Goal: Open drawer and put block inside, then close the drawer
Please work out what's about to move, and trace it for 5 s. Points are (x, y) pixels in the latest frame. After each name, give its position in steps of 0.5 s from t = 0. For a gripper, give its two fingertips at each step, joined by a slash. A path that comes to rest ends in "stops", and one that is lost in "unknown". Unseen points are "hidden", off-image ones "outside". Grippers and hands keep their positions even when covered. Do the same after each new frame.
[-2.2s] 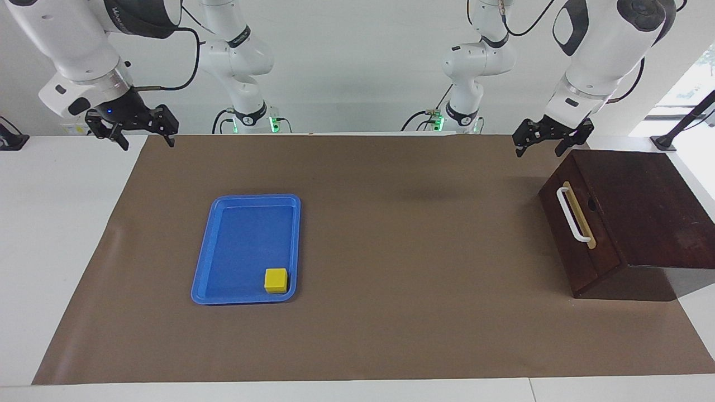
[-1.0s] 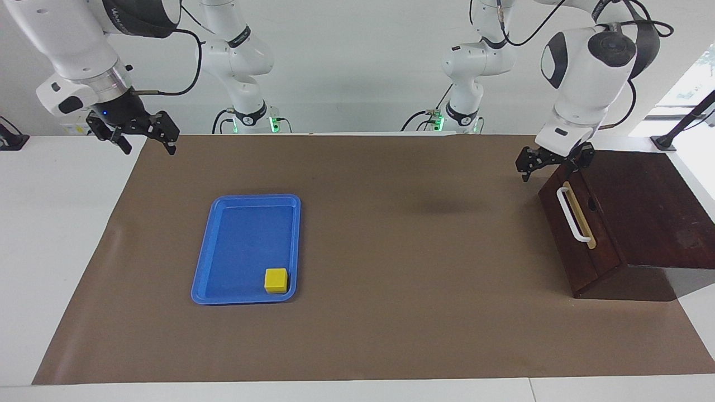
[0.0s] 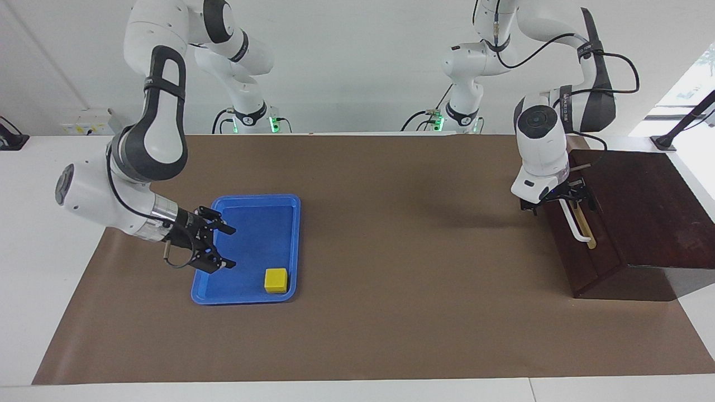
yellow block: (276, 280) (276, 280) (276, 280) (276, 280) (276, 280) (276, 280) (275, 281) (275, 283) (277, 282) (303, 256) (337, 228)
wooden drawer with white handle: (610, 217) (610, 217) (609, 217) (602, 216) (587, 216) (579, 216) (573, 216) stops
robot's left gripper: (537, 213)/(574, 205) (540, 220)/(576, 214) (539, 226)/(575, 220) (530, 226)/(565, 221) (513, 225)/(548, 220) (499, 221)/(533, 217) (499, 220)/(533, 216) (496, 220)/(530, 216) (495, 220)/(529, 216) (499, 218)/(534, 212) (494, 212)/(531, 205)
robot's right gripper: (233, 233)/(233, 264) (252, 251)/(252, 283) (262, 262)/(261, 294) (269, 265)/(268, 297) (271, 268)/(271, 300) (272, 268)/(272, 300) (273, 268)/(272, 299) (276, 275)/(275, 294) (276, 272)/(276, 292) (307, 236)/(308, 256) (338, 215)/(340, 235)

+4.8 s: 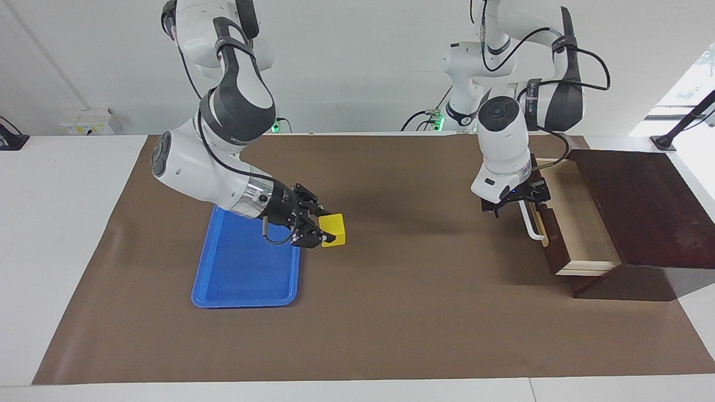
yellow block: (332, 230) (345, 225) (357, 220) (370, 216) (383, 213) (396, 211) (398, 211) (401, 209) stops
robot's left gripper: (499, 216)/(536, 209) (483, 209)/(519, 199) (453, 220)/(473, 196) (440, 225)/(438, 195) (423, 221)/(416, 191) (416, 219)/(409, 189) (416, 219)/(410, 189) (419, 223)/(412, 193) (413, 232)/(407, 202) stops
robot's right gripper: (329, 221)/(331, 240) (346, 213)/(348, 233) (358, 209)/(360, 230) (370, 204)/(372, 224) (380, 203)/(384, 222) (396, 200)/(399, 219) (396, 201)/(399, 219) (400, 198)/(403, 217) stops

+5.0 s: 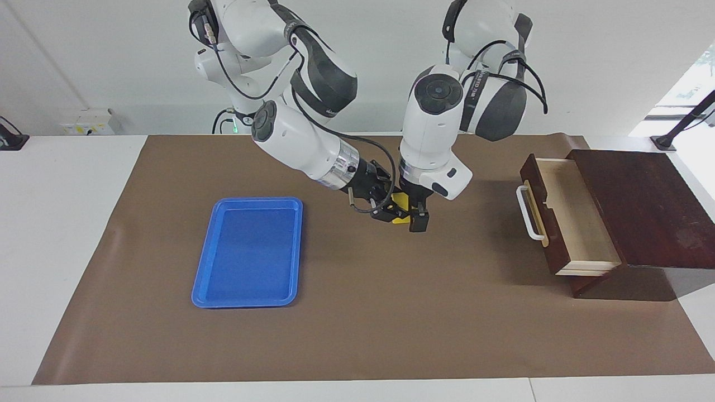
yellow block: (403, 208) (403, 208) (403, 208) (403, 208) (403, 208) (409, 209) (471, 223) (544, 226) (573, 222) (584, 212) (574, 207)
robot's left gripper: (415, 229)/(409, 198) (416, 226)/(410, 195) (415, 225)/(410, 196) (413, 221)/(410, 202) (413, 221)/(410, 202) (414, 222)/(412, 202) (472, 236)/(469, 215) (549, 242)/(543, 221) (582, 238)/(577, 218) (594, 227)/(590, 209) (582, 220)/(578, 203)
robot's right gripper: (401, 197)/(405, 215) (402, 197)/(406, 215) (402, 197)/(406, 215) (402, 197)/(406, 215) (401, 195)/(405, 217) (391, 193)/(395, 225) (317, 223)/(313, 257) (233, 221)/(249, 247) (137, 190)/(176, 195) (119, 152)/(165, 148) (131, 135)/(175, 131)

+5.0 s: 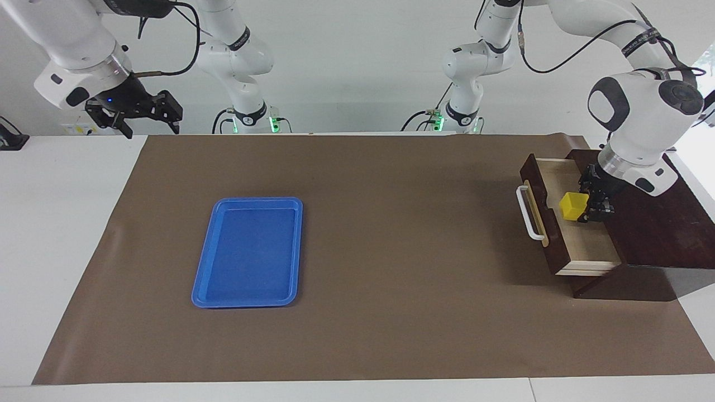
wooden drawer with white handle: (569, 216) (569, 216) (569, 216) (569, 216) (569, 216) (569, 216) (569, 216) (569, 216) (569, 216) (571, 216) (590, 216)
robot's left gripper: (582, 220)/(578, 204) (581, 221)/(574, 205) (576, 221)/(571, 205) (573, 222)/(568, 206) (572, 224)/(567, 208) (577, 228)/(568, 201) (583, 211)/(575, 182) (527, 215)/(521, 186) (533, 225)/(525, 198) (548, 226)/(540, 200) (577, 225)/(568, 199)
robot's right gripper: (131, 135)/(175, 131) (133, 152)/(176, 150) (123, 154)/(166, 152) (134, 151)/(176, 149) stops

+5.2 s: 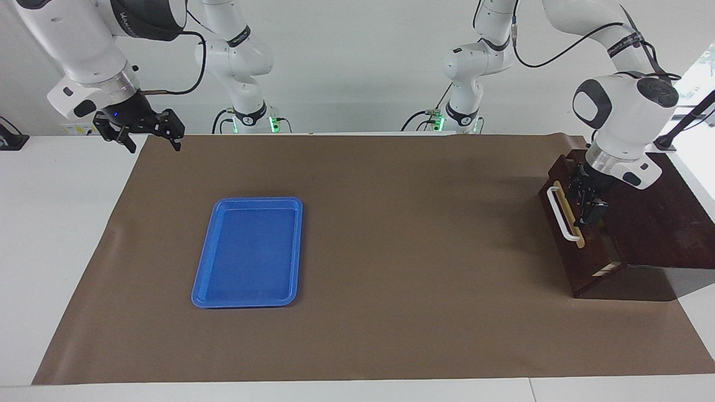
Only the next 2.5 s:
robot's left gripper: (588, 223)/(579, 197) (590, 222)/(581, 196) (580, 208)/(578, 183) (565, 184)/(583, 165) (545, 172)/(576, 162) (515, 171)/(550, 164)

